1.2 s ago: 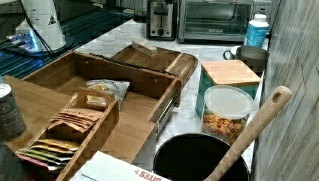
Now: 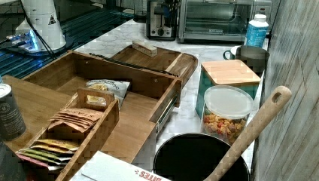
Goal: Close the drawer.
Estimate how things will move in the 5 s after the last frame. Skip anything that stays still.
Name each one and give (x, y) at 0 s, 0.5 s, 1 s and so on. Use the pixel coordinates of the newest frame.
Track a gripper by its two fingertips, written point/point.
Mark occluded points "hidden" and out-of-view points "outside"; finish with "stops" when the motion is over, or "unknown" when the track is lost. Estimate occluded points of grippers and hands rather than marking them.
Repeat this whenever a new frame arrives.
wooden drawer with black handle: (104, 93) (104, 93) (104, 93) (104, 93) (104, 93) (100, 96) (95, 100) (83, 112) (68, 126) (62, 133) (61, 133)
white snack bag: (107, 93) (107, 93) (107, 93) (107, 93) (107, 93) (104, 96) (99, 100) (90, 108) hidden hidden hidden
black robot gripper: (166, 25)/(169, 23) (155, 46)/(158, 46) (148, 61)/(151, 61) (144, 67)/(148, 67) (142, 68)/(146, 69) (136, 71)/(139, 71) (126, 74)/(130, 75) (116, 82)/(120, 83) (105, 93)/(110, 95) (101, 98)/(106, 99) (100, 98)/(105, 99)

